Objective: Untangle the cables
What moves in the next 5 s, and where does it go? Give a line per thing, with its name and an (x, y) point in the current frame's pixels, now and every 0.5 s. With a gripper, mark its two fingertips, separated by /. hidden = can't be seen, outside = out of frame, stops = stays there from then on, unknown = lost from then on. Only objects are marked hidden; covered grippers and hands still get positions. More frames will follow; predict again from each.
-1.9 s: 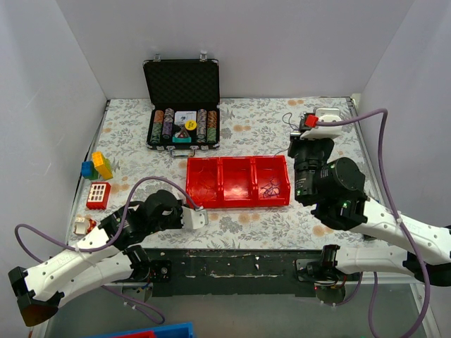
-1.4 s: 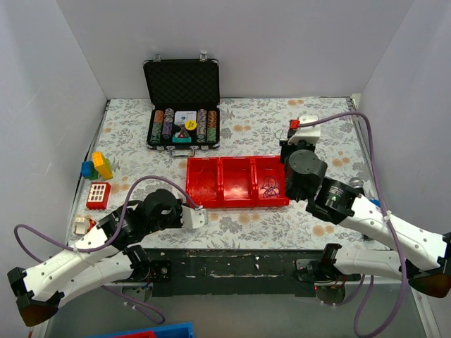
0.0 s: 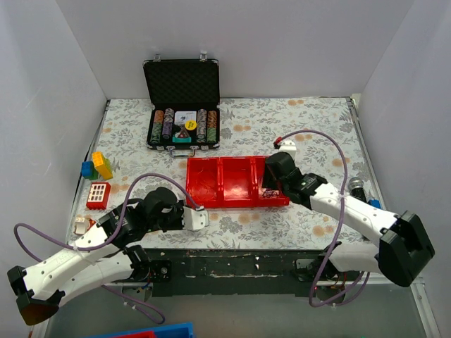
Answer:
black cable: hidden (212, 229) (215, 232) (210, 235) (209, 236) (217, 235) (233, 224) (249, 212) (314, 183) (278, 190) (247, 199)
dark brown cable: hidden (210, 231) (212, 233) (208, 236) (207, 237) (211, 235) (205, 232) (197, 228) (185, 226) hidden (183, 225)
orange cable: hidden (210, 230) (212, 233) (207, 237) (206, 237) (208, 234) (204, 231) (198, 229) (189, 228) hidden (185, 227)
robot's left gripper: (184, 213)/(184, 214) (203, 217)/(203, 219) (200, 226)/(201, 228) (195, 230)/(195, 231) (194, 228)/(194, 229) (193, 225)/(193, 227) (183, 225)/(183, 226) (175, 225)/(175, 226) (170, 226)/(170, 228) (186, 194)/(189, 221) (216, 182)/(226, 211)
robot's right gripper: (265, 178)/(277, 178) (258, 183)/(273, 182) (233, 236)/(244, 229) (217, 231)/(226, 224) (214, 231)/(216, 230) (224, 228)/(224, 228) (265, 219)/(265, 219) (291, 197)/(291, 197) (339, 172)/(339, 172) (288, 184)/(288, 184) (255, 191)/(255, 191)

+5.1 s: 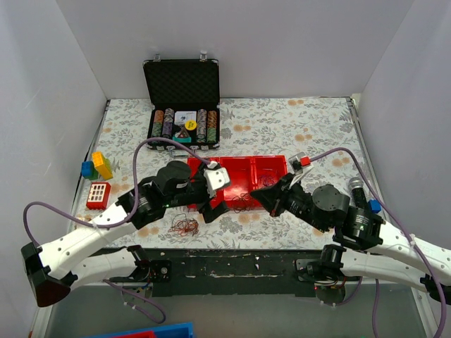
black cable: (242, 201) (239, 198) (236, 196) (230, 188) (209, 159) (195, 136) (212, 139) (220, 151) (223, 174) (222, 211) (220, 234)
robot's left gripper: (220, 181)/(231, 209) (229, 191)/(234, 215) (229, 206)/(229, 207) (212, 191)/(213, 192) (195, 150)/(196, 151) (182, 127)/(183, 128) (202, 143)/(203, 144) (214, 149)/(215, 151) (216, 148)/(218, 151) (220, 153)/(221, 156) (205, 186)/(210, 204)
robot's right gripper: (251, 192)/(251, 192) (244, 194)/(244, 194) (249, 193)/(249, 193) (292, 189)/(292, 189) (298, 202)/(298, 202) (306, 202)/(306, 202) (298, 194)/(298, 194) (300, 194)/(300, 194) (301, 194)/(301, 194) (300, 195)/(300, 195) (245, 227)/(260, 221)

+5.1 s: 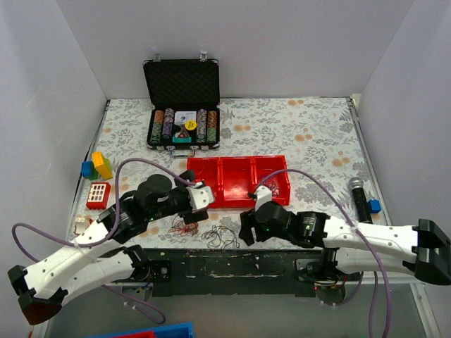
black cable: (220, 237) (217, 238) (212, 238) (221, 209) (233, 191) (236, 187) stops
robot's left gripper: (201, 182)/(209, 206) (182, 177)/(198, 204) (175, 177)/(192, 202) (177, 185)/(191, 207) (178, 187)/(192, 209) (178, 186)/(192, 210) (176, 193)/(189, 219) (170, 201)/(182, 226) (172, 207)/(180, 232) (178, 192)/(184, 218) (177, 206)/(178, 229)
robot's right gripper: (239, 234)/(255, 226) (218, 244)/(231, 233) (214, 237)/(215, 236) (218, 209)/(218, 209) (239, 181)/(239, 181) (231, 167)/(236, 165) (229, 170)/(240, 167) (206, 225)/(215, 219) (204, 225)/(210, 220) (208, 225)/(213, 221) (211, 223)/(215, 220)

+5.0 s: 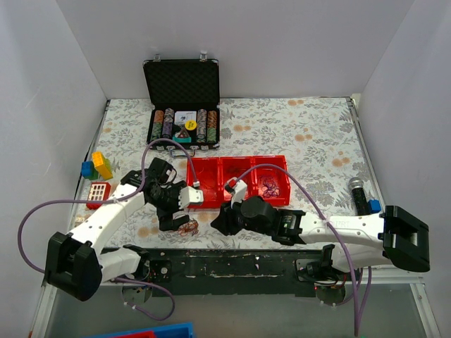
dark brown cable: (183, 225) (183, 225) (183, 228) (194, 215) (198, 211) (203, 213) (208, 206) (208, 217) (208, 228) (210, 226) (210, 224)
orange cable: (185, 227) (185, 227) (185, 230) (196, 213) (200, 209) (205, 211) (208, 202) (209, 210) (209, 222) (210, 219) (211, 216)
robot's left gripper: (176, 206)/(178, 229) (179, 211)/(180, 220) (179, 220)/(179, 221) (189, 199)/(189, 200) (194, 200)/(194, 202) (196, 197)/(196, 198) (199, 181)/(199, 182) (198, 195)/(198, 196) (198, 201)/(198, 202) stops
robot's right gripper: (211, 223)/(215, 220) (212, 223)/(214, 221) (216, 223)/(218, 222) (210, 222)/(221, 213) (202, 218)/(212, 208) (203, 216)/(206, 213) (233, 243)/(233, 243) (223, 218)/(234, 208) (216, 219)/(227, 203) (213, 214)/(223, 200) (214, 206)/(216, 203)

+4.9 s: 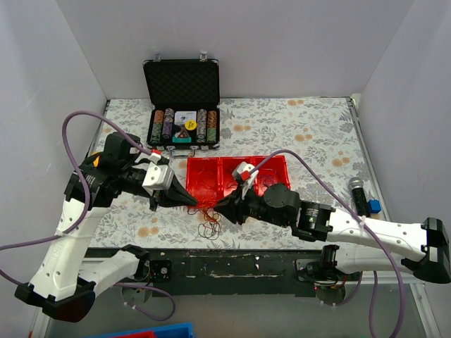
dark brown cable: (209, 225) (217, 216) (219, 167) (213, 130) (225, 140) (240, 162) (245, 178) (243, 159) (241, 167) (238, 184) (238, 188)
orange cable: (209, 215) (225, 221) (231, 240) (234, 253) (232, 246) (234, 237) (239, 233) (243, 230) (245, 228) (247, 226) (249, 225)
robot's left gripper: (198, 203)/(197, 204) (199, 191)/(198, 193) (199, 145)/(200, 147) (192, 83)/(193, 85) (210, 99)/(210, 101) (239, 128)/(239, 130) (237, 138)/(238, 140) (243, 123)/(244, 124) (241, 132)/(242, 133) (245, 150)/(246, 151) (234, 169)/(235, 170)
robot's right gripper: (214, 206)/(216, 203) (232, 217)/(232, 217) (249, 239)/(249, 239) (250, 253)/(250, 253) (245, 238)/(245, 238) (249, 230)/(249, 230) (255, 227)/(255, 227) (258, 225)/(258, 225) (259, 223)/(259, 223) (261, 222)/(261, 222) (263, 220)/(263, 220)

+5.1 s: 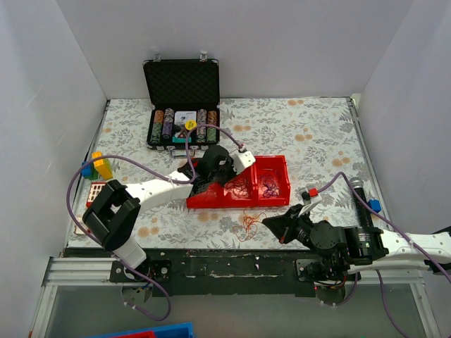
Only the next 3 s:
orange cable: (249, 225) (249, 225) (249, 225) (240, 198) (208, 178) (204, 188) (204, 190)
robot's left gripper: (232, 172)/(233, 173) (236, 191)/(236, 192) (240, 141)/(255, 164) (188, 86)/(214, 98) (160, 113)/(187, 121) (159, 114)/(186, 121) (156, 123)/(183, 126)
robot's right gripper: (263, 220)/(263, 220) (263, 220)/(263, 220) (264, 218)/(264, 218) (252, 195)/(252, 195) (216, 164)/(216, 164) (204, 174)/(219, 168) (229, 162)/(248, 158)

